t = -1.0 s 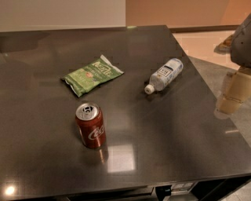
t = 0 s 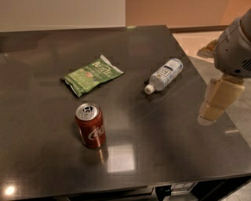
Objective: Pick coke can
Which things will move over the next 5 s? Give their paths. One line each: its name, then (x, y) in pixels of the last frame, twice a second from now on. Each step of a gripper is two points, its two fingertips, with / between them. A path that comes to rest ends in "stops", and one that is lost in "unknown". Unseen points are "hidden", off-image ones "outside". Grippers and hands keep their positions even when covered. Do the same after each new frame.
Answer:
red coke can: (91, 125) (91, 125) (91, 125) (91, 125) (91, 125) (91, 125) (93, 121) (95, 116) (104, 108) (115, 105) (126, 102)
robot gripper: (204, 122)/(199, 54) (174, 132)/(171, 64) (147, 140)/(145, 74) (121, 145)/(123, 79) (102, 151)/(106, 84) (88, 152)/(93, 94) (85, 142)/(89, 99) (87, 127)/(90, 101) (97, 117)/(98, 96) (109, 115)/(109, 95) (122, 114)/(119, 94)

